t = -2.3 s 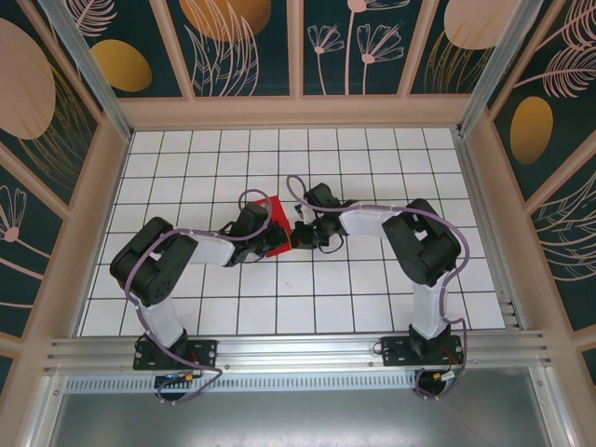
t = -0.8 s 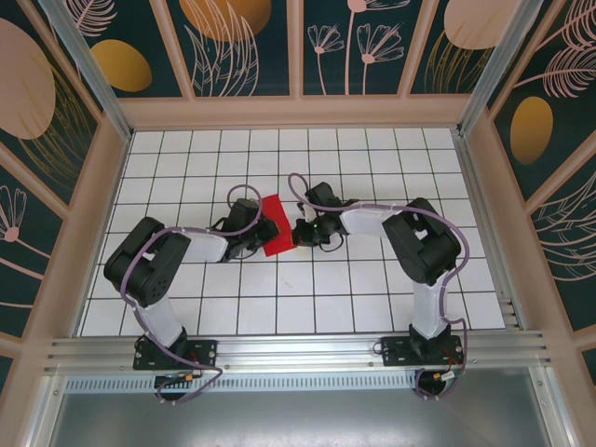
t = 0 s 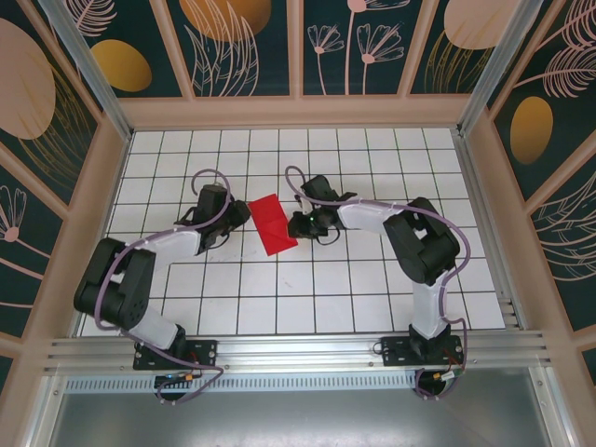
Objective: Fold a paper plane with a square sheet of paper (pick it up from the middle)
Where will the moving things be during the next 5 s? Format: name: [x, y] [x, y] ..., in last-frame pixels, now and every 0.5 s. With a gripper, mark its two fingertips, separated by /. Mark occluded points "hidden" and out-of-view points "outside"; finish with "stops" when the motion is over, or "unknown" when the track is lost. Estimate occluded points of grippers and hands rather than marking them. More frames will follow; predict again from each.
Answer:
red paper: [273, 224] [273, 224] [273, 224] [268, 219] [266, 219] [266, 222] [266, 223] [260, 221] [235, 208] [215, 200] [221, 210]
robot's left gripper: [235, 216]/[244, 210] [244, 230]/[255, 221] [244, 234]/[255, 223] [242, 231]/[255, 217] [252, 223]/[260, 214] [258, 221]/[262, 216] [258, 223]/[263, 215] [260, 220]/[261, 219] [246, 200]/[246, 200] [223, 193]/[224, 193] [232, 217]/[233, 217]
robot's right gripper: [291, 234]/[295, 234] [279, 214]/[290, 213] [280, 226]/[284, 225] [278, 215]/[278, 215] [273, 211]/[273, 211] [272, 214]/[272, 214] [272, 215]/[272, 215] [272, 218]/[273, 219] [294, 195]/[310, 198] [325, 194]/[350, 199] [338, 190]/[362, 198]

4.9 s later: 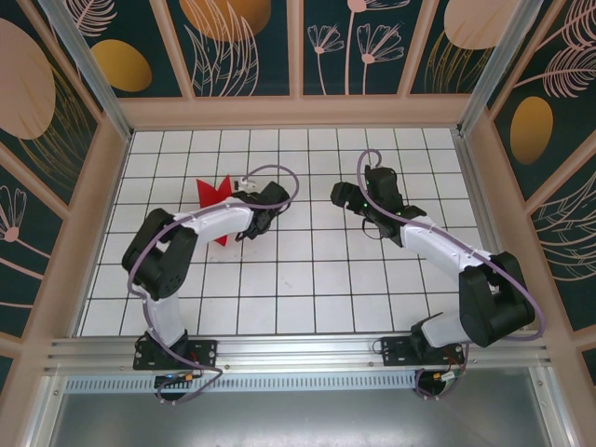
red paper: [215, 209] [243, 215] [249, 221] [249, 221] [253, 221] [254, 224] [254, 228] [254, 231] [257, 235] stops
robot's left gripper: [227, 213]/[228, 213] [249, 220]/[256, 221] [250, 204]/[272, 201] [232, 222]/[241, 218] [239, 228]/[246, 225] [241, 241]/[247, 236] [241, 241]/[247, 236] [241, 241]/[247, 235] [246, 233]/[255, 227] [248, 236]/[254, 232] [247, 236]/[253, 232]
robot's right gripper: [338, 191]/[361, 198] [340, 190]/[363, 198] [310, 210]/[331, 216] [266, 227]/[284, 233] [272, 231]/[290, 236] [268, 238]/[284, 243] [264, 247]/[279, 251] [269, 252]/[273, 254] [277, 255]/[277, 255] [279, 258]/[284, 259] [278, 252]/[278, 252]

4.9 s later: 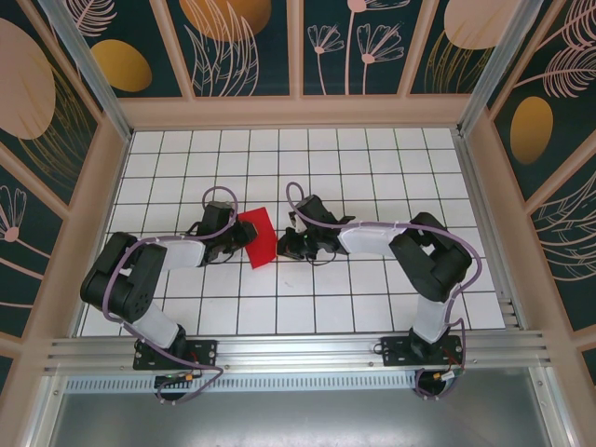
robot's left gripper: [247, 236]/[253, 232] [248, 235]/[254, 232] [245, 222]/[253, 218] [244, 227]/[246, 226] [244, 227]/[246, 226] [244, 227]/[246, 226] [244, 227]/[246, 226] [244, 227]/[246, 226] [244, 227]/[246, 226] [232, 213]/[238, 209] [229, 222]/[234, 218]
robot's right gripper: [278, 252]/[279, 253] [265, 243]/[265, 243] [260, 242]/[261, 242] [260, 243]/[260, 243] [254, 241]/[255, 241] [249, 241]/[250, 241] stops

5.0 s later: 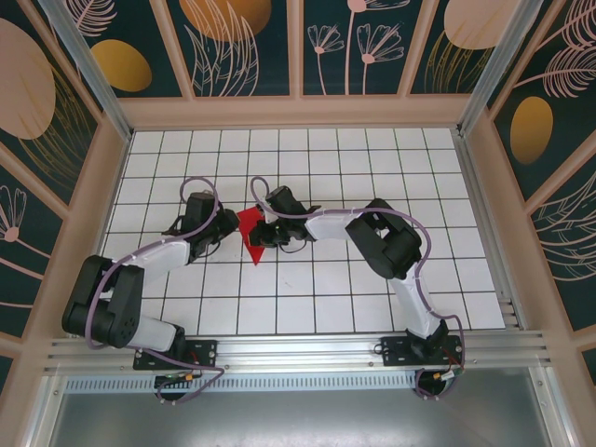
robot's left gripper: [230, 222]/[234, 219] [243, 236]/[243, 235] [247, 242]/[247, 242] stops
robot's right gripper: [250, 243]/[252, 243] [252, 243]/[253, 243] [252, 243]/[253, 243] [252, 243]/[253, 243] [257, 251]/[257, 251] [256, 255]/[256, 255] [258, 258]/[259, 258] [259, 259]/[259, 259] [257, 262]/[258, 262] [254, 260]/[255, 260] [252, 263]/[252, 263]

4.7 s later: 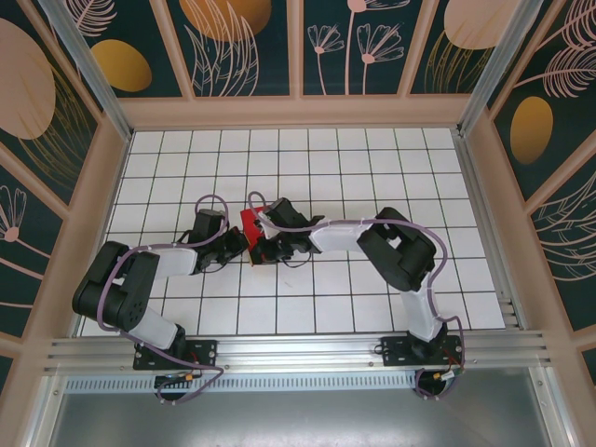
robot's left gripper: [246, 243]/[246, 243] [246, 243]/[246, 243] [246, 243]/[246, 243] [246, 242]/[246, 242] [246, 232]/[249, 230] [257, 255]/[259, 254] [256, 258]/[257, 258] [257, 257]/[257, 257] [256, 257]/[256, 257] [256, 250]/[259, 248] [255, 250]/[255, 250]
robot's right gripper: [252, 262]/[252, 262] [252, 263]/[252, 263] [258, 245]/[258, 245] [262, 247]/[263, 247] [263, 247]/[263, 247] [263, 246]/[263, 247] [264, 245]/[264, 245] [261, 242]/[262, 242] stops

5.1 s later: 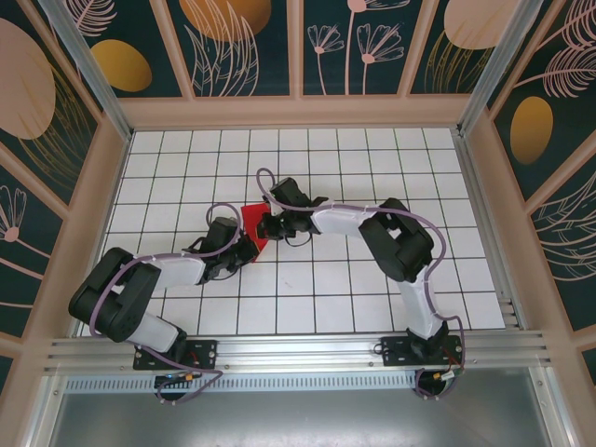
red paper: [258, 227] [258, 227] [258, 227] [258, 228] [259, 229] [258, 229] [258, 229] [258, 229] [258, 228] [257, 227] [283, 217]
robot's left gripper: [255, 250]/[255, 250] [255, 250]/[255, 250] [255, 251]/[255, 251] [255, 251]/[255, 251] [250, 246]/[256, 243] [244, 240]/[249, 238] [243, 242]/[247, 240] [242, 243]/[246, 240] [241, 244]/[245, 241] [239, 241]/[245, 238] [236, 219]/[259, 213]
robot's right gripper: [259, 235]/[259, 235] [262, 239]/[263, 239] [267, 232]/[267, 232] [278, 217]/[279, 217] [283, 227]/[293, 229] [273, 227]/[285, 230] [265, 231]/[274, 233] [266, 232]/[276, 235] [263, 231]/[270, 233] [266, 235]/[266, 236] [282, 219]/[282, 219]

